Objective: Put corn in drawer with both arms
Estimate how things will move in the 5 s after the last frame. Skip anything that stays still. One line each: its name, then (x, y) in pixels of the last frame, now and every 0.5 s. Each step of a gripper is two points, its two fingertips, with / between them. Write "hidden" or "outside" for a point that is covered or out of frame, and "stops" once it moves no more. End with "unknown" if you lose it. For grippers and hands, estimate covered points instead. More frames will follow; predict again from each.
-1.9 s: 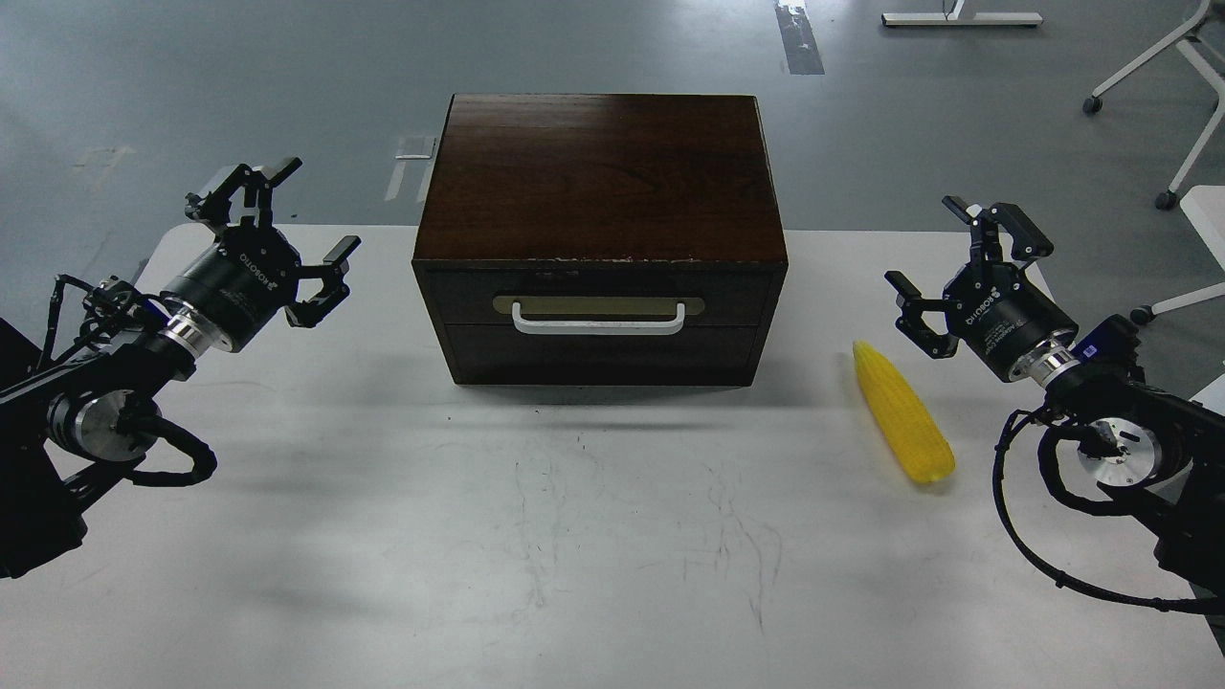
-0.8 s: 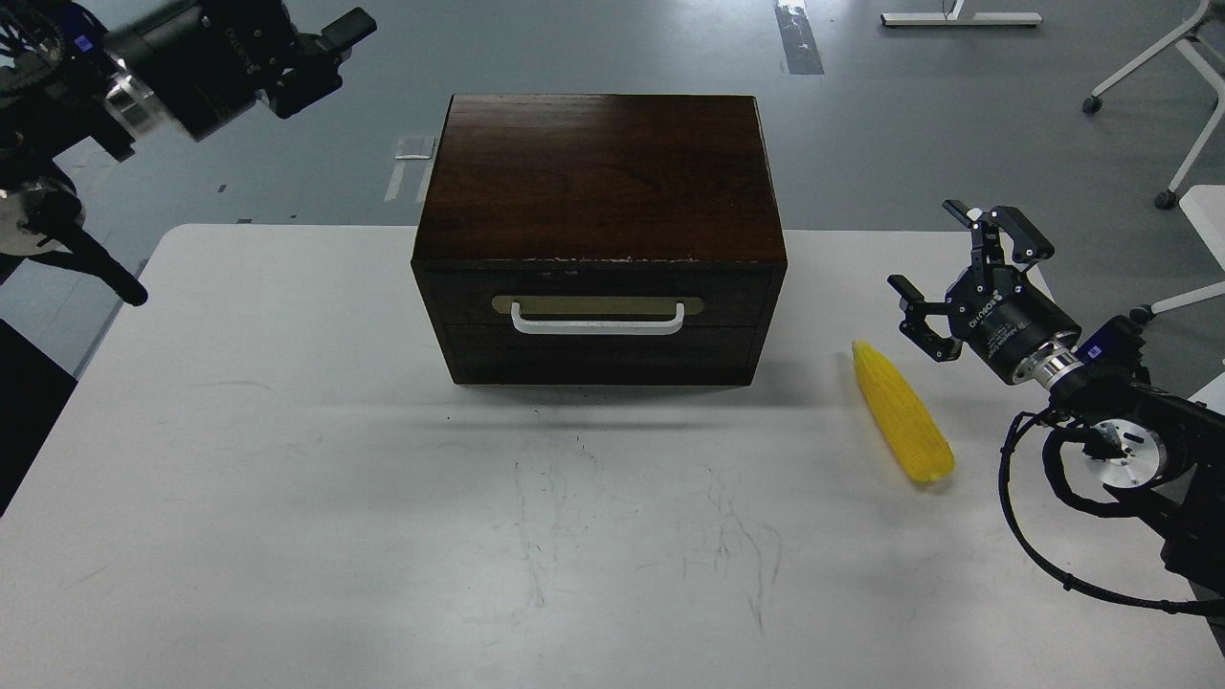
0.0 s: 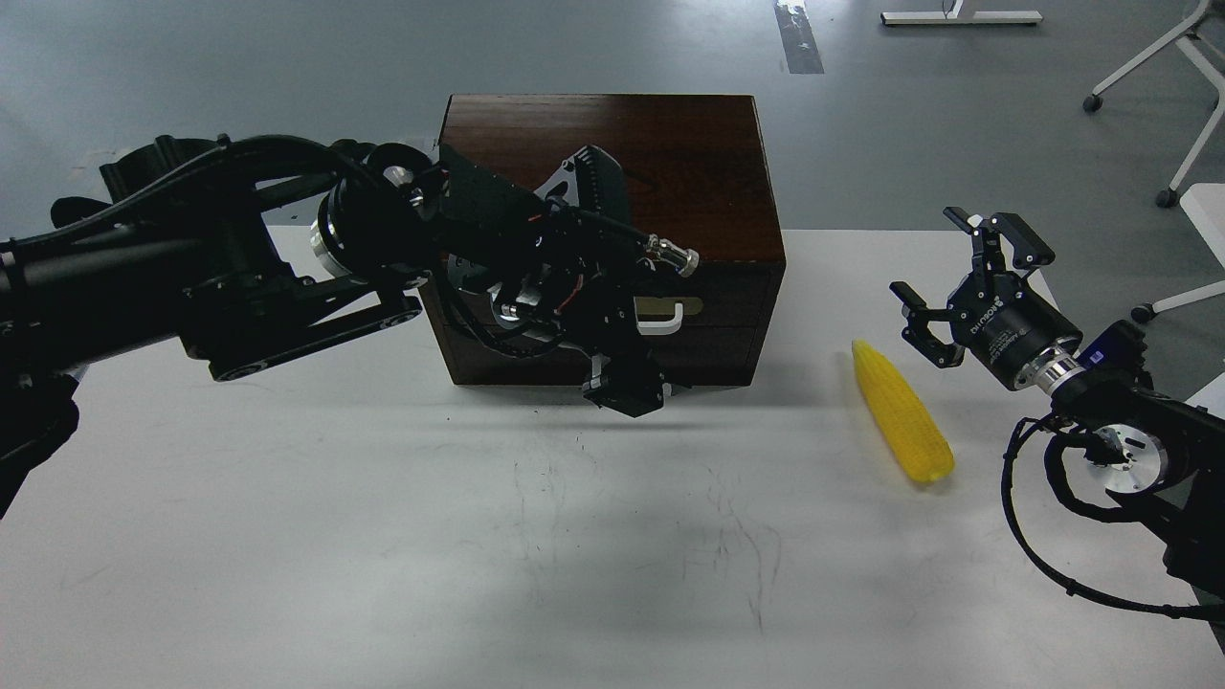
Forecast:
dark wooden drawer with white handle: (599, 299) (599, 299) (599, 299) (599, 299) (599, 299) (599, 310) (605, 326) (609, 335) (608, 335) (602, 337) (597, 341)
robot's left gripper: (681, 386)/(667, 296) (649, 394)/(635, 311) (634, 405)/(619, 325) (632, 400)/(616, 319) (628, 396)/(610, 317) (627, 428)/(614, 347) (637, 477)/(632, 389) (641, 512)/(643, 419) (634, 506)/(634, 414) (637, 485)/(637, 393) (617, 481)/(619, 391)
robot's right gripper: (951, 212)/(899, 281) (949, 220)/(898, 288) (950, 222)/(899, 289) (951, 226)/(900, 294) (954, 228)/(903, 295) (954, 228)/(903, 295) (955, 228)/(904, 295) (956, 234)/(906, 301) stops

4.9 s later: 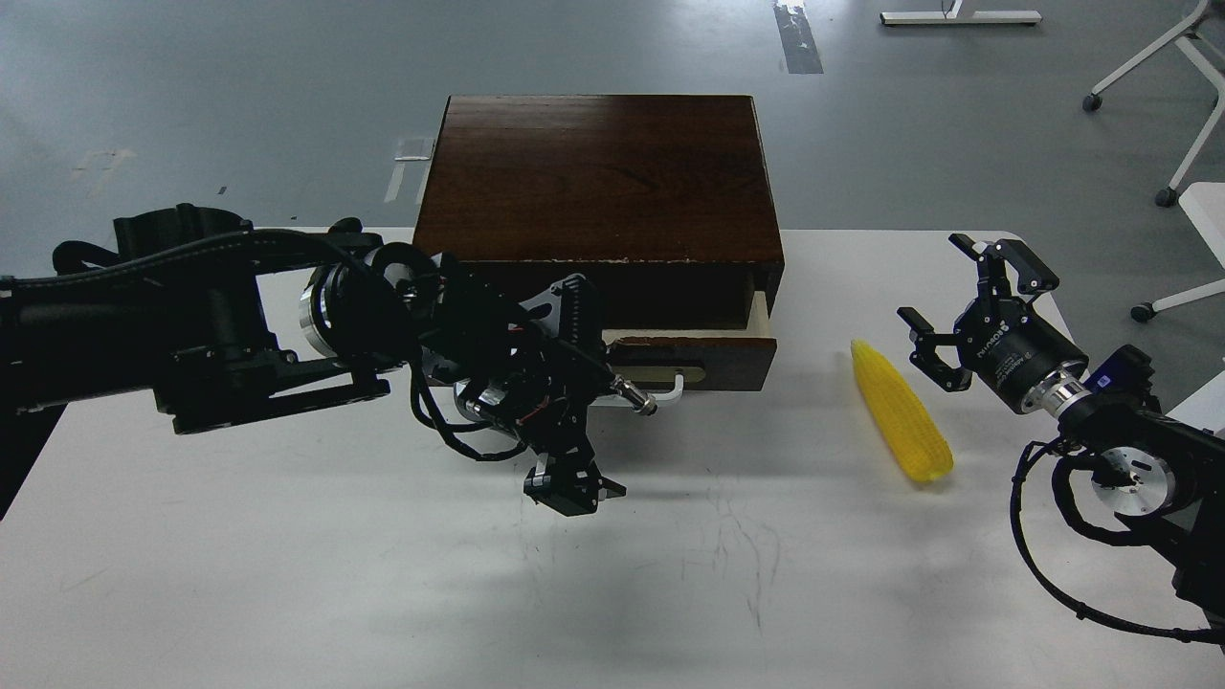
yellow corn cob: (903, 413) (903, 413) (903, 413) (903, 413) (903, 413) (903, 413) (903, 413) (887, 285) (728, 119) (587, 223) (571, 277)
robot's left gripper: (614, 486)/(615, 397) (652, 450)/(655, 352) (659, 150)/(624, 179) (299, 82)/(351, 170) (238, 149)/(295, 226) (252, 152)/(308, 229) (260, 151)/(316, 227) (256, 144)/(313, 221) (259, 143)/(316, 220) (253, 142)/(310, 220) (247, 136)/(306, 215)
robot's right gripper: (956, 239)/(906, 306) (957, 247)/(907, 313) (960, 244)/(910, 311) (967, 242)/(917, 309) (928, 292)/(946, 345) (904, 387)/(959, 388) (896, 429)/(906, 427) (903, 354)/(903, 354) (734, 152)/(734, 152) (589, 273)/(589, 273) (628, 291)/(629, 285)

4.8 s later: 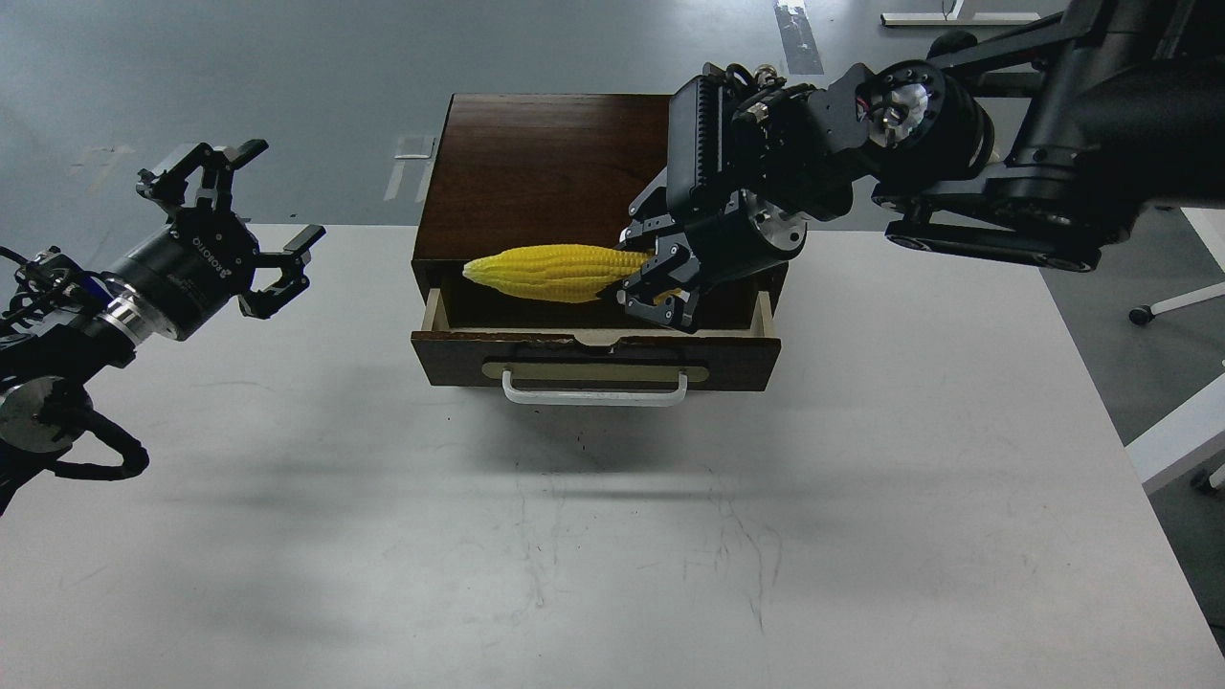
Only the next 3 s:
yellow corn cob: (563, 274) (585, 284) (605, 293) (624, 311) (637, 320) stops
robot's left gripper: (248, 138)/(307, 216) (243, 135)/(303, 213) (243, 135)/(303, 213) (243, 136)/(303, 214) (249, 138)/(308, 216) (280, 148)/(337, 224) unknown
robot's right gripper: (611, 287)/(611, 287) (639, 319)/(642, 286) (646, 334)/(651, 276) (639, 326)/(646, 250) (608, 141)/(667, 100) (845, 59)/(839, 131) unknown

